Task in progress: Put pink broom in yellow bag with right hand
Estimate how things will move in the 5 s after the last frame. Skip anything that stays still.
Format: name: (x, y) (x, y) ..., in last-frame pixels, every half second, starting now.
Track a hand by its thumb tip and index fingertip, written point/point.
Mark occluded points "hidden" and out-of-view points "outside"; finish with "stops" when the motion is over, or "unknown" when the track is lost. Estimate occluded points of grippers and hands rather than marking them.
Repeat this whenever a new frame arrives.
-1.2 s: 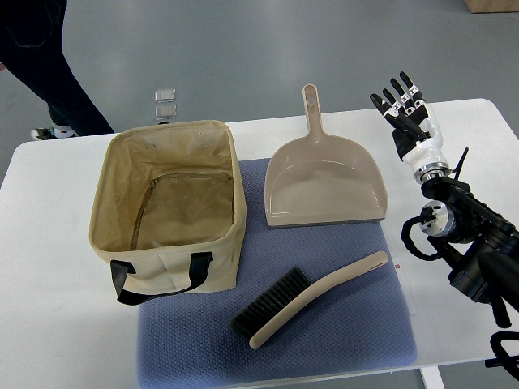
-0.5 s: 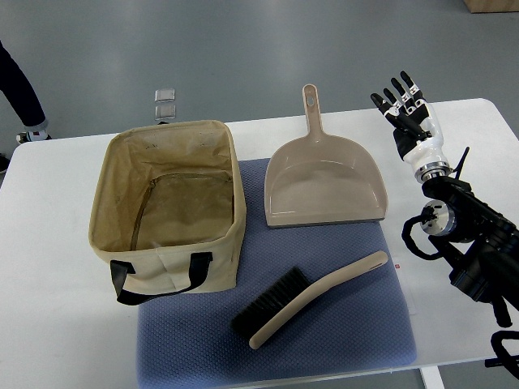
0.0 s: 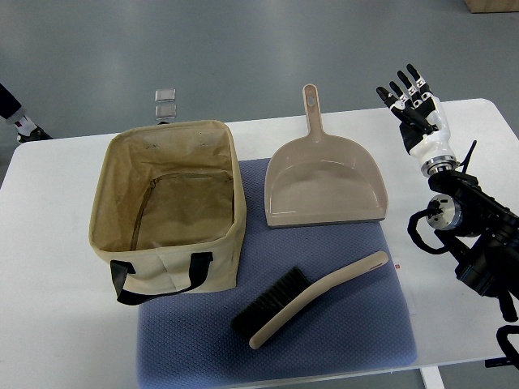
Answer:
pink hand broom with black bristles: (303, 300) (303, 300) (303, 300) (303, 300) (303, 300) (303, 300) (304, 300) (305, 301) (312, 298) (338, 230) (340, 121)
white and black robot hand: (393, 109)/(379, 89) (384, 100)/(387, 74) (371, 145)/(363, 102) (366, 248)/(319, 193) (371, 291)/(315, 247) (359, 294)/(313, 261) (354, 292)/(318, 268) (351, 288)/(325, 273) (353, 274)/(334, 266) (380, 206)/(363, 198) (389, 104)/(372, 92)

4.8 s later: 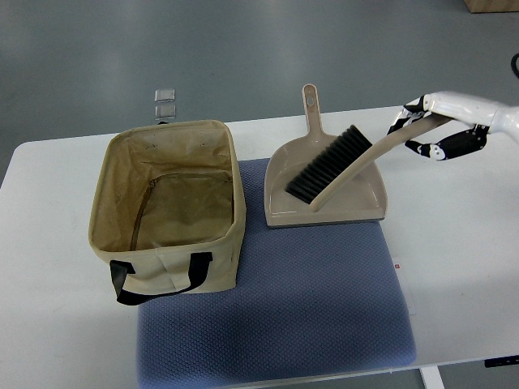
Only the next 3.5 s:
pink hand broom with black bristles: (359, 160) (309, 62) (183, 156) (187, 182) (187, 192) stops
white and black robot hand: (406, 144)/(389, 133) (361, 43)/(344, 29) (229, 122)/(209, 114) (215, 140)/(190, 129) (235, 115)/(216, 89) (279, 63)/(272, 12) (392, 83)/(410, 76) (384, 120)/(365, 102)

